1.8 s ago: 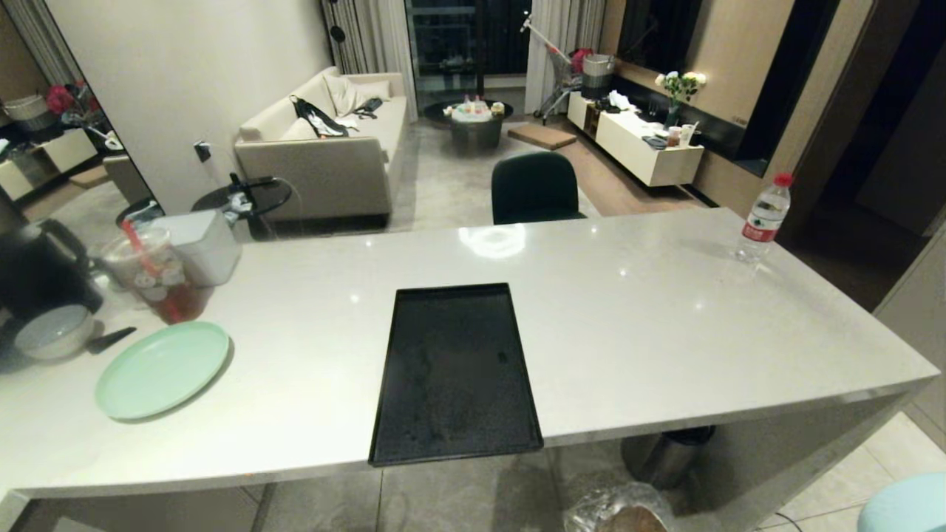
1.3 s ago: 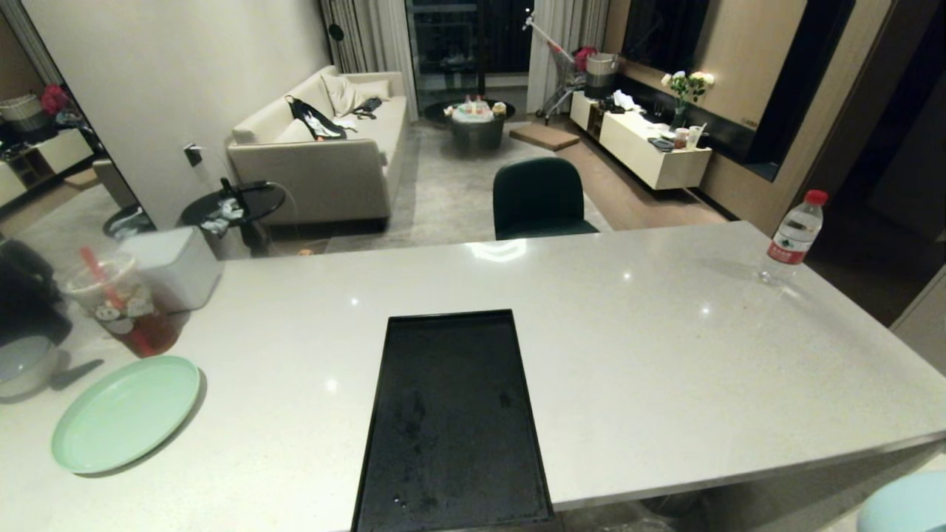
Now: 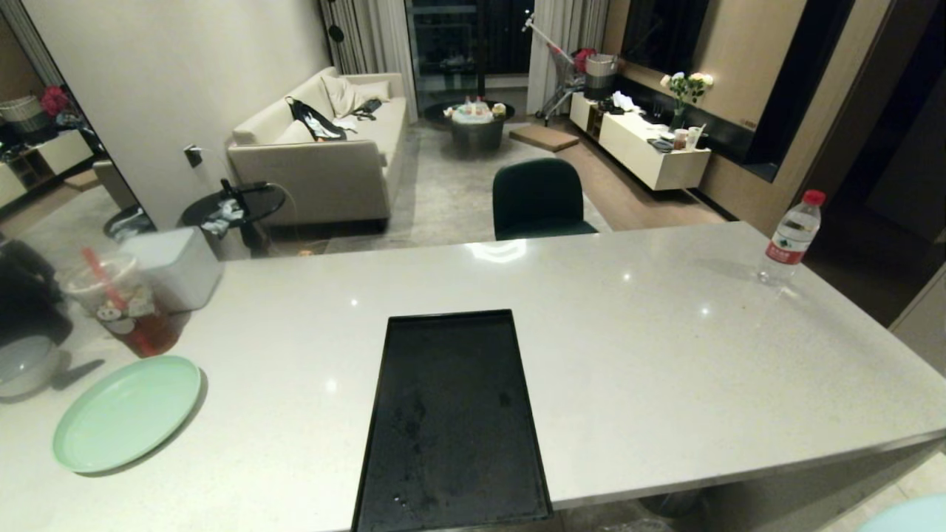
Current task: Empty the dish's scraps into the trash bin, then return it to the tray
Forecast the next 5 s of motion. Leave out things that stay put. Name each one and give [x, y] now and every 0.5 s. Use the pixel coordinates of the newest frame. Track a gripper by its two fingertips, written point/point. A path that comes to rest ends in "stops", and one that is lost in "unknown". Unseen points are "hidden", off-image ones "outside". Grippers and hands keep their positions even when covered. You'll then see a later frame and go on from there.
light blue bowl: [916, 529] [926, 523] [884, 334] [645, 250] [496, 321] [456, 360] [440, 378] [445, 390] stops
robot's right gripper: outside outside [926, 317]/[928, 316] [676, 258]/[678, 259] [530, 338]/[532, 339] [485, 374]/[487, 375] [472, 390]/[474, 391] [477, 400]/[479, 401] [473, 401]/[491, 411] [462, 385]/[506, 408] [458, 351]/[518, 369]

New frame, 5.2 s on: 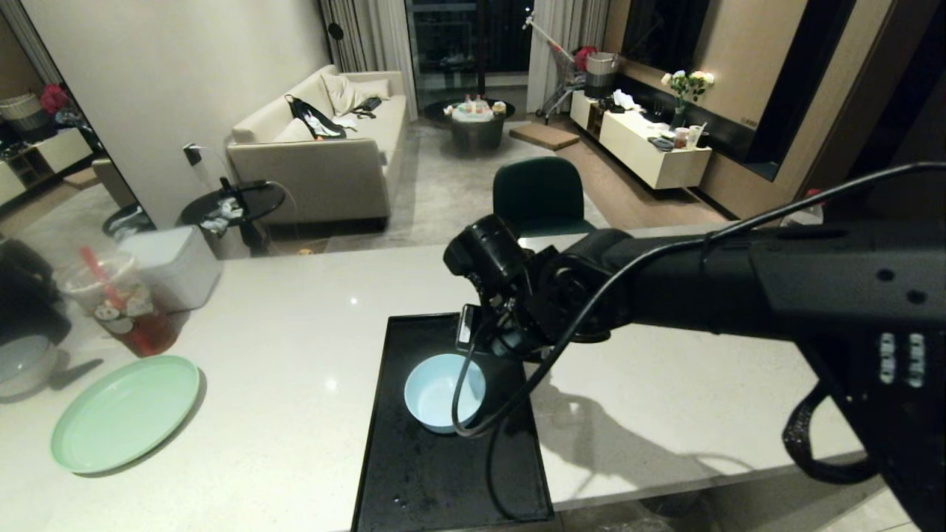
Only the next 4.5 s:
robot's right gripper: [456, 334]/[521, 344] [468, 336]/[527, 330] [551, 342]/[553, 342] [661, 351]/[663, 351] [847, 339]/[849, 339] outside outside outside stops

